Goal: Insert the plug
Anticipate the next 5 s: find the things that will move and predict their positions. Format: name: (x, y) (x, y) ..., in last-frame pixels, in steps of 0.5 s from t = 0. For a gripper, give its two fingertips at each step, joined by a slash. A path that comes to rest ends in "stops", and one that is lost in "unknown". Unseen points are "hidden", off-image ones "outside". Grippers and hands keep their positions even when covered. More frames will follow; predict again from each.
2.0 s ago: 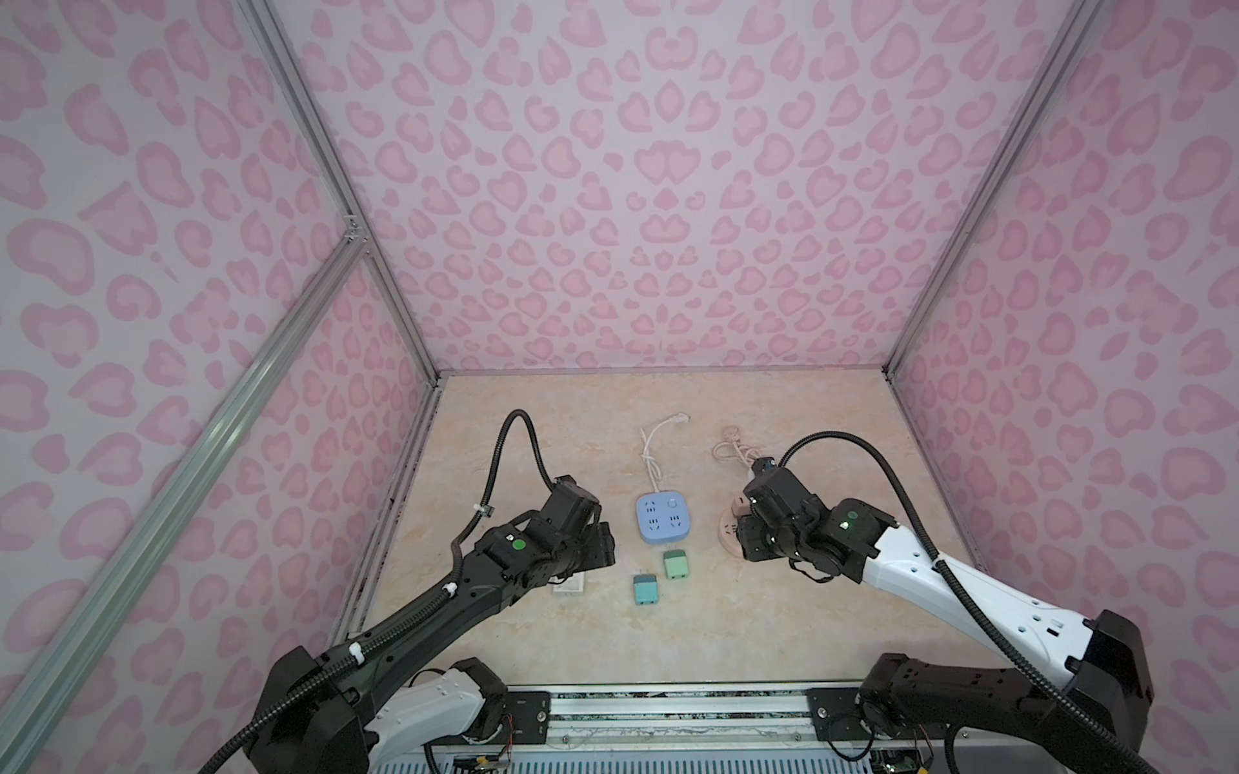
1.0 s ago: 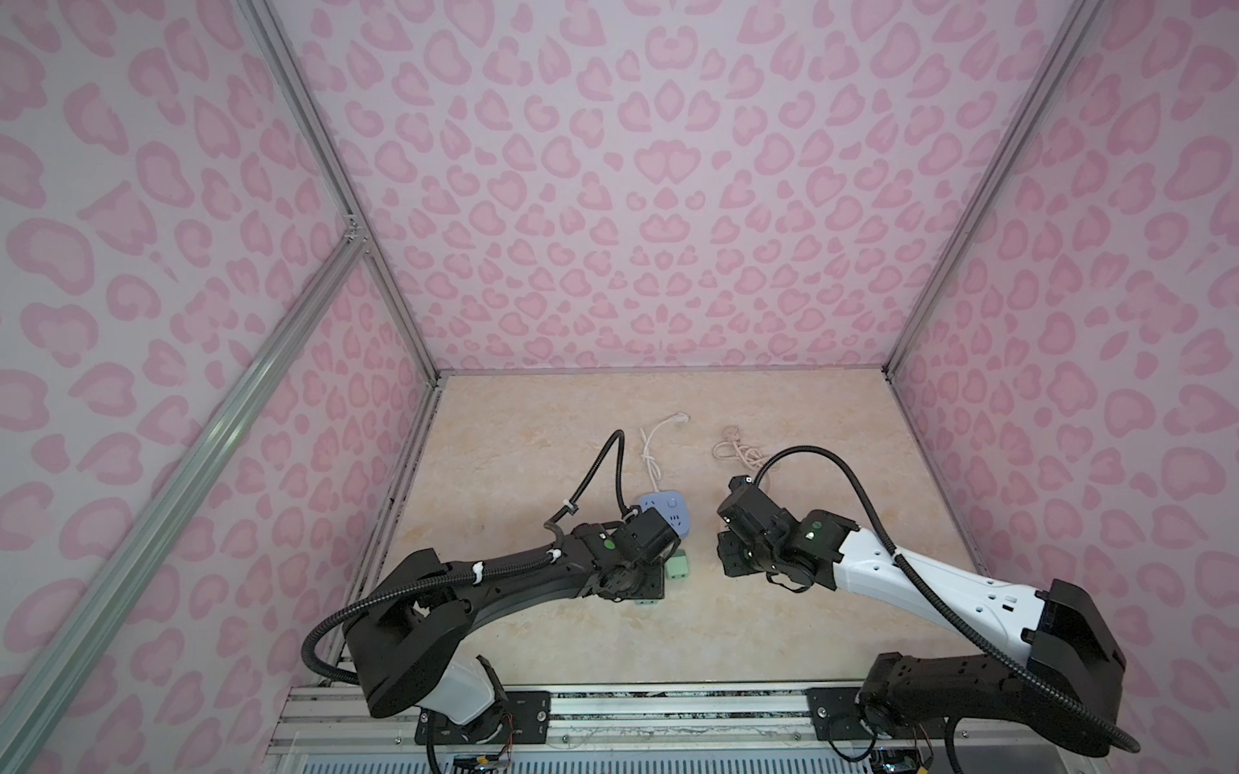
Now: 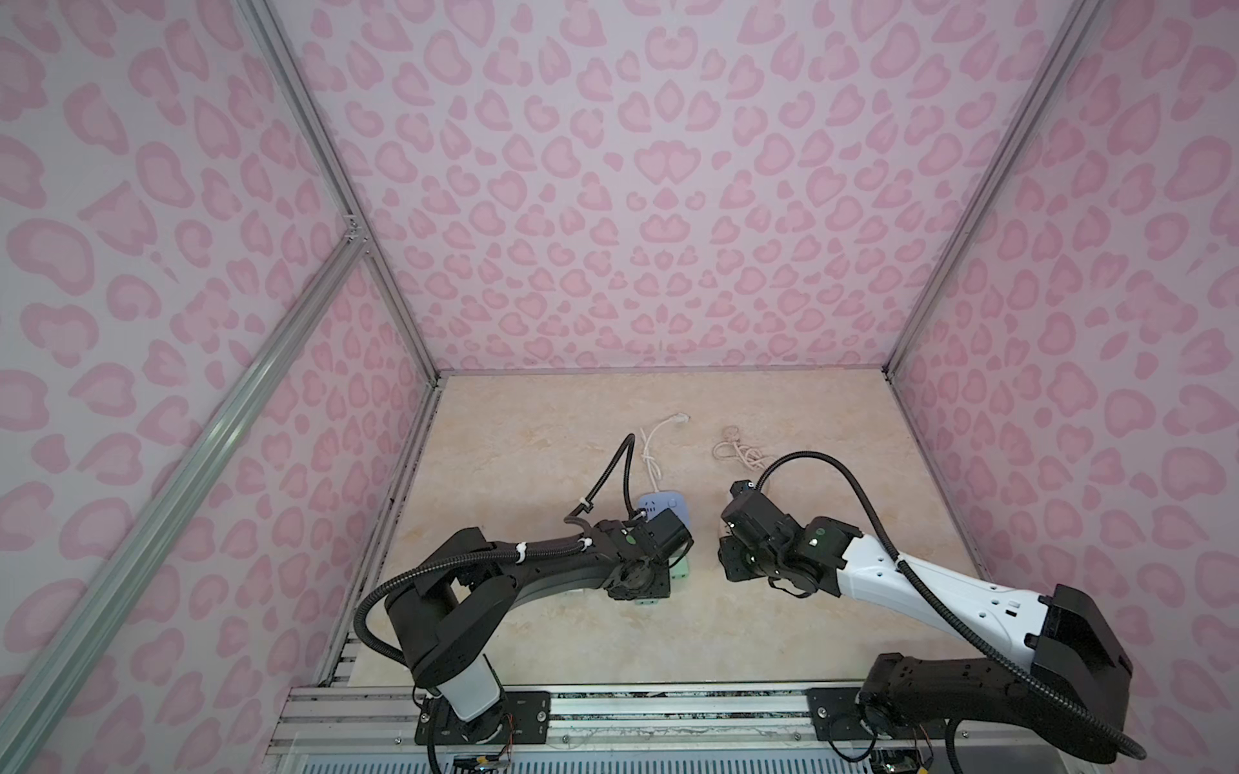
teal plug adapter: (645, 588) (645, 588) hidden hidden hidden (639, 510) (637, 506) (638, 503) (647, 503) (687, 512) (720, 516)
robot's left gripper: (634, 586)/(661, 585) (636, 584)/(658, 583) (634, 563)/(657, 561) (624, 519)/(644, 508) (617, 521)/(629, 502) (627, 515)/(637, 494) (630, 517)/(638, 496) (626, 514)/(636, 488) (581, 513)/(608, 479) (527, 532)/(565, 507) (544, 535)/(583, 514)
robot's right gripper: (720, 556)/(744, 552) (718, 556)/(740, 552) (716, 545)/(736, 540) (700, 530)/(718, 524) (641, 534)/(657, 528) (632, 522)/(646, 519) (630, 513)/(642, 511) (628, 507)/(634, 506) (652, 502)/(658, 501) (685, 509)/(692, 507) (723, 506)/(731, 505)

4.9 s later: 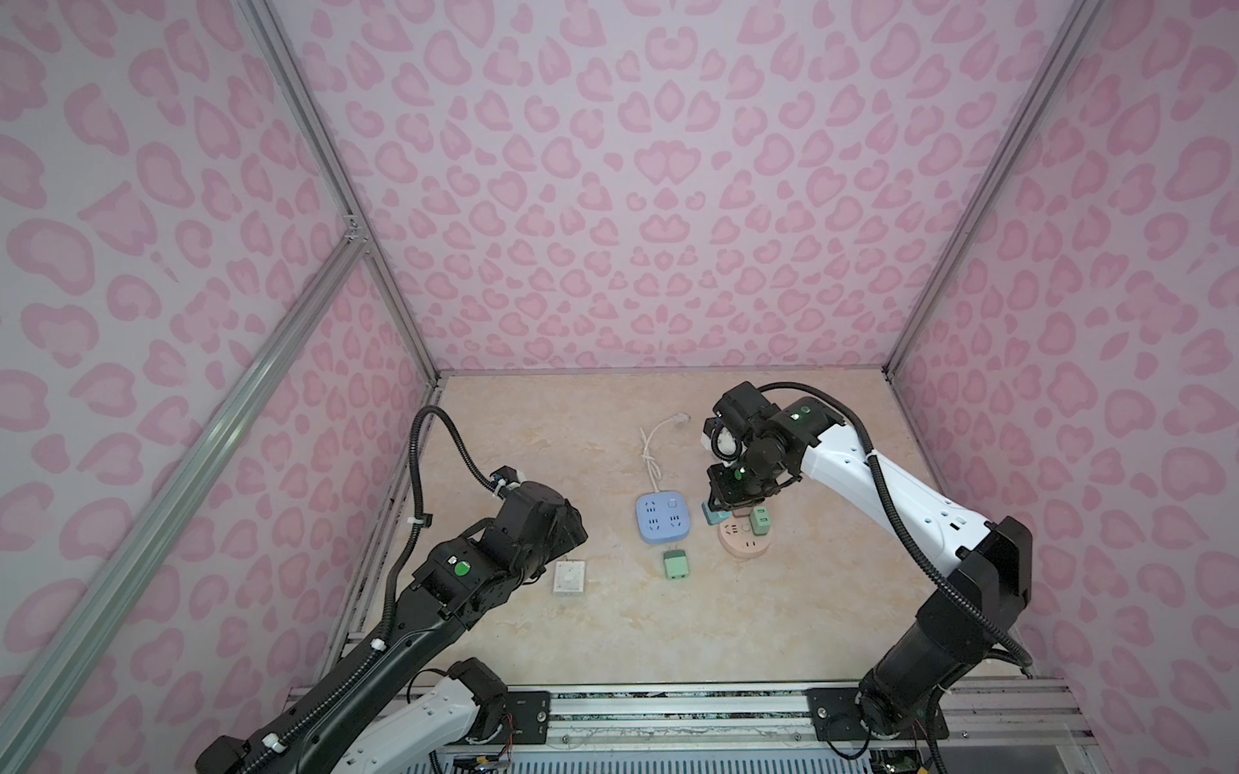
teal plug adapter: (716, 515) (737, 519) stops
robot's right gripper: (714, 506)/(721, 504) (743, 515)/(751, 513) (740, 512)/(748, 511) (734, 514)/(742, 513) (735, 517)/(743, 516) (734, 521)/(742, 519) (733, 521)/(741, 520) (732, 524)/(740, 523) (732, 521)/(740, 520) (726, 521)/(749, 519) (692, 528)/(713, 520)

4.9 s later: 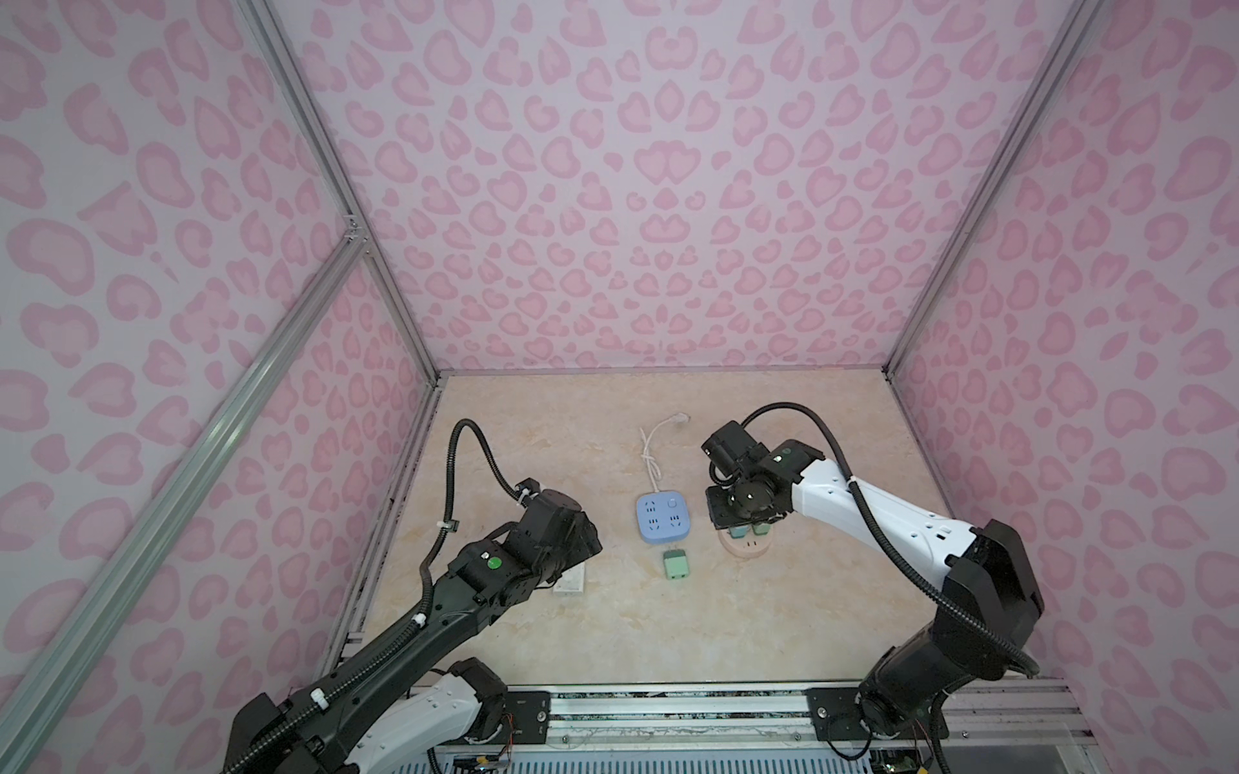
robot's left gripper: (558, 548)/(595, 529) (559, 549)/(596, 531) (559, 551)/(596, 533) (563, 557)/(600, 540) (566, 557)/(603, 540) (569, 558)/(605, 542) (569, 559)/(606, 543) (572, 560)/(606, 545) (612, 561)/(640, 550) (646, 567)/(665, 560) (653, 567)/(668, 561)
robot's right gripper: (711, 518)/(734, 514) (658, 553)/(679, 542) (652, 550)/(672, 540) (667, 547)/(687, 540) (668, 554)/(687, 548) (663, 563)/(683, 558) (663, 565)/(682, 560) (669, 572)/(686, 565) (669, 578)/(683, 566) (662, 578)/(672, 562) (656, 576)/(665, 560)

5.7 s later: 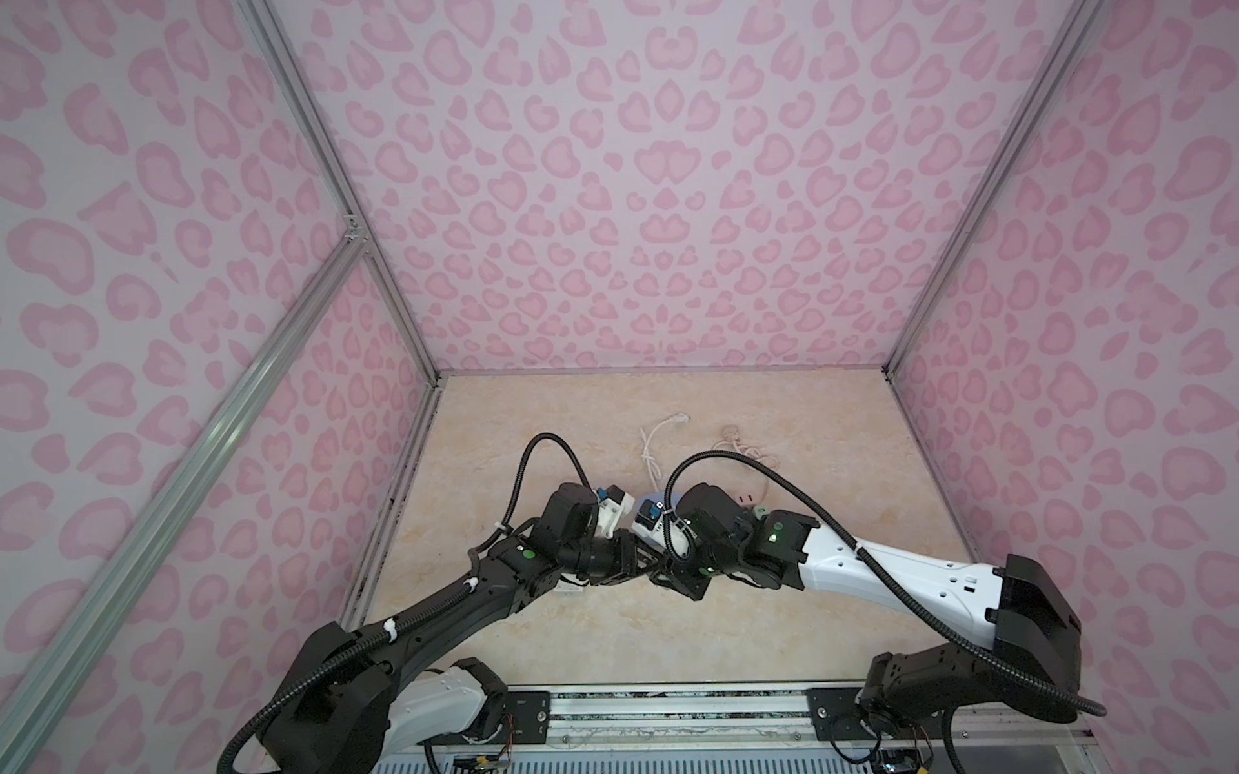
light green plug adapter: hidden hidden (664, 538) (660, 515) (667, 505) (668, 502) (668, 501) (671, 490) (683, 474) (679, 483) (672, 489)
robot's left gripper: (657, 567)/(666, 564) (659, 551)/(668, 546) (655, 531)/(663, 523) (649, 512)/(652, 499) (655, 510)/(658, 497) (658, 508)/(659, 495) (657, 508)/(659, 495) (619, 504)/(637, 469) (550, 528)/(584, 505) (545, 541)/(578, 520) (543, 545)/(578, 526)
robot's right gripper: (653, 577)/(662, 560) (655, 558)/(676, 531) (677, 514)/(700, 494) (686, 505)/(705, 494) (678, 517)/(694, 495) (666, 517)/(678, 496) (662, 512)/(669, 499) (670, 494)/(678, 487) (685, 472)/(698, 471) (671, 485)/(686, 481) (655, 495)/(670, 491)

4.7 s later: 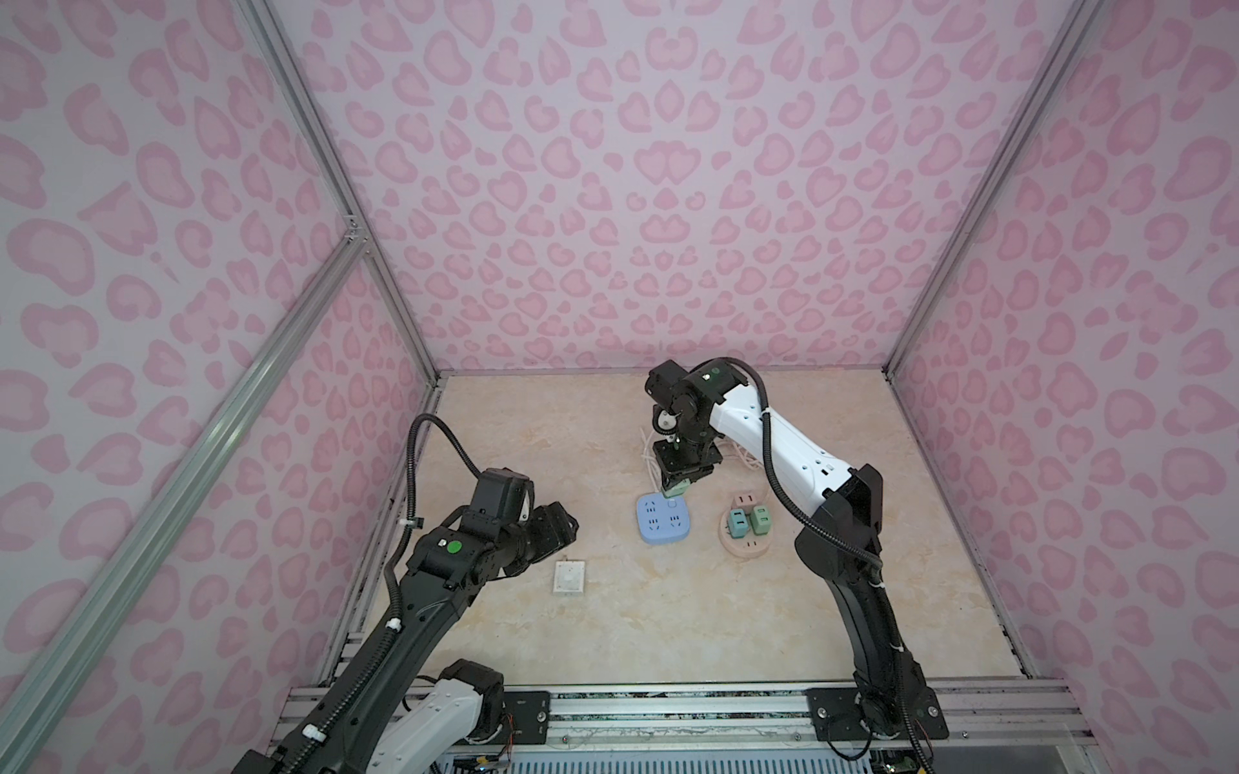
light green plug adapter: (676, 486) (670, 491) (664, 496) (658, 501) (657, 501) (656, 501) (656, 501) (652, 501) stops
robot's right gripper: (667, 487)/(682, 483) (650, 495)/(665, 492) (648, 499)/(663, 495) (649, 502)/(664, 498) (648, 503)/(663, 500) stops

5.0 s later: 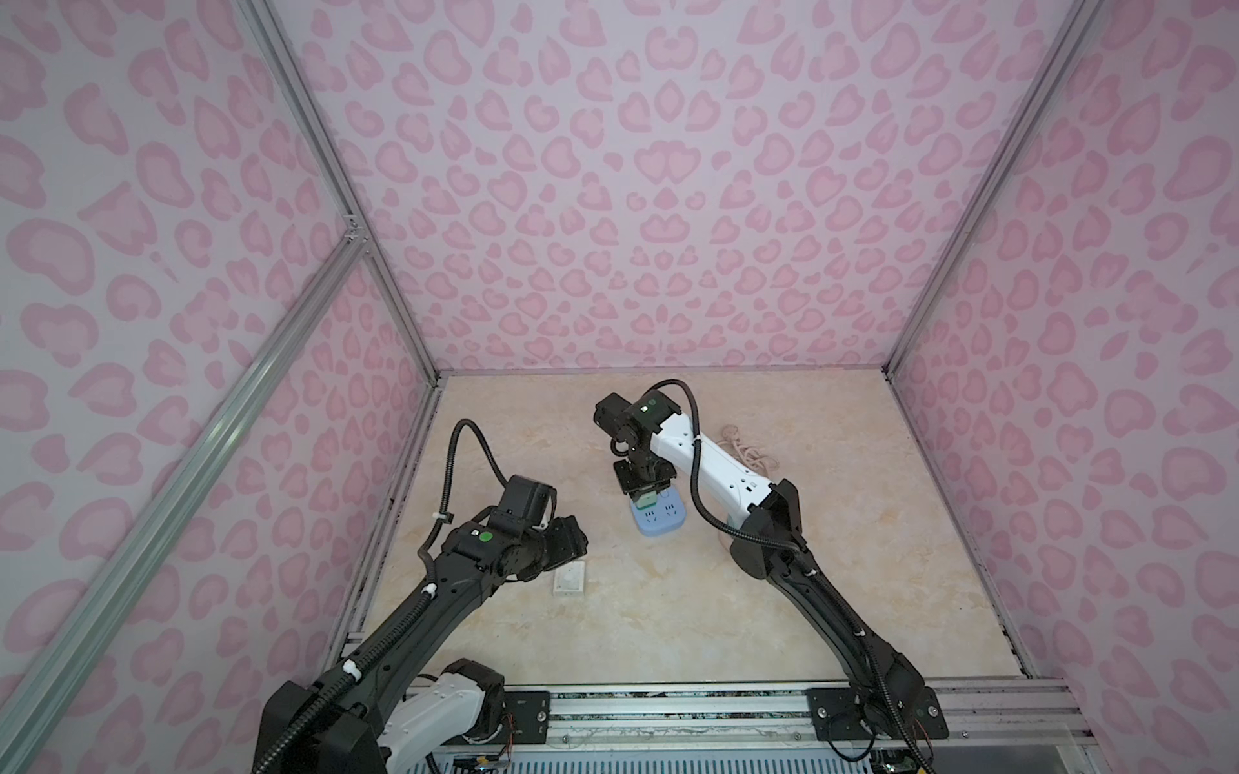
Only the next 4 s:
white plug adapter: (569, 577) (569, 577) (569, 577) (569, 577) (569, 577) (569, 577) (569, 577) (592, 563) (594, 531)
robot's left gripper: (552, 557)/(587, 541) (552, 553)/(587, 537) (546, 554)/(583, 538) (543, 565)/(581, 552) (548, 573)/(587, 564) (556, 574)/(590, 568) (564, 578)/(590, 574) (580, 561)/(607, 558) (582, 515)/(606, 517)
robot's right gripper: (639, 502)/(654, 497) (638, 499)/(657, 493) (643, 496)/(671, 486) (659, 512)/(689, 498) (657, 512)/(693, 499) (664, 517)/(699, 505) (664, 518)/(698, 507) (669, 512)/(700, 501) (670, 507)/(700, 490)

